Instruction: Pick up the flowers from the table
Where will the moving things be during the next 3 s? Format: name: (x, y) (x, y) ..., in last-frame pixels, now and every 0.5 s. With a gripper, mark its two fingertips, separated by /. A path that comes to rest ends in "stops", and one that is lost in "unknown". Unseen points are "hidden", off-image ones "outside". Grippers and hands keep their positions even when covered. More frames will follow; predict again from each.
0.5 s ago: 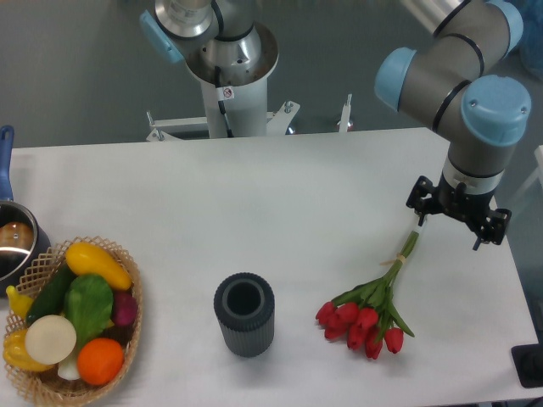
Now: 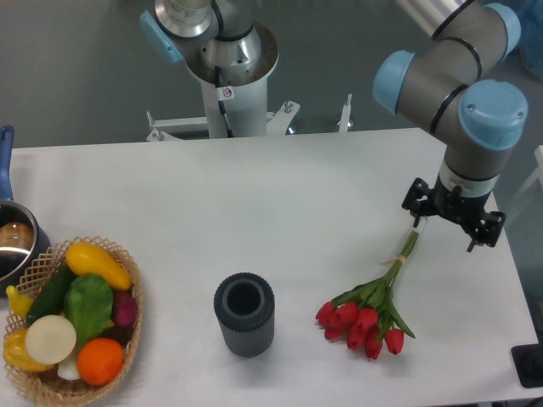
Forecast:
red tulip bouquet: (372, 307) (372, 307) (372, 307) (372, 307) (370, 307) (377, 304) (387, 299)
gripper: (470, 246)/(420, 224) (429, 259)/(383, 241) (404, 285)/(359, 266) (399, 301)/(355, 282) (394, 316)/(350, 297) (375, 312)/(363, 307) (385, 301)/(384, 301)

